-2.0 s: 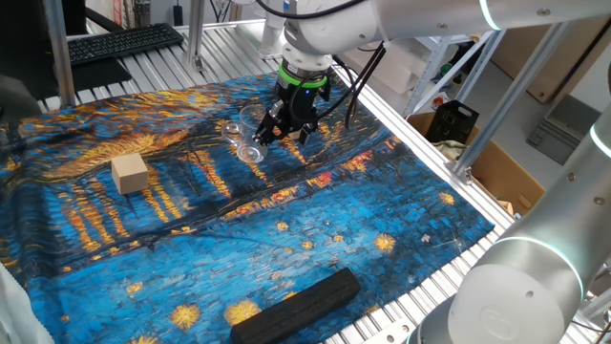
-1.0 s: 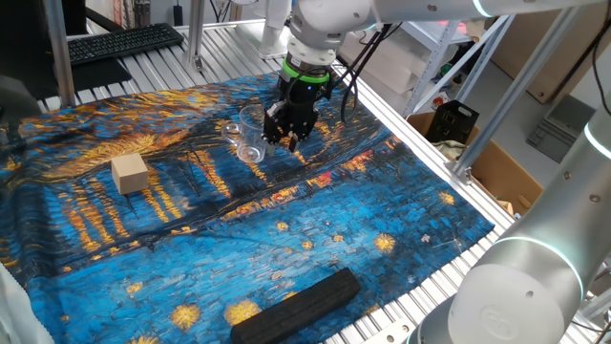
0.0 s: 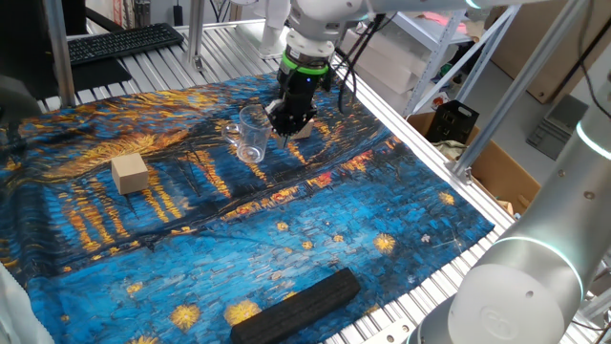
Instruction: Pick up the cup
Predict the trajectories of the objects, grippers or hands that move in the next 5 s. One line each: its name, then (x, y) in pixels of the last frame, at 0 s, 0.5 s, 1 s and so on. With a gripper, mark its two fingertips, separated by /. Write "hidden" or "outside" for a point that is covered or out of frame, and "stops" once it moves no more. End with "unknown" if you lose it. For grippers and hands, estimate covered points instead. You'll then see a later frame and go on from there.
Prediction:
gripper: (280, 145)/(280, 145) (276, 137)/(276, 137) (271, 129)/(271, 129) (264, 127)/(271, 126) (260, 128)/(276, 126) (253, 127)/(283, 122) (252, 127)/(284, 121) (255, 128)/(279, 124) (253, 127)/(282, 123) (251, 126)/(281, 122) (241, 119)/(277, 114)

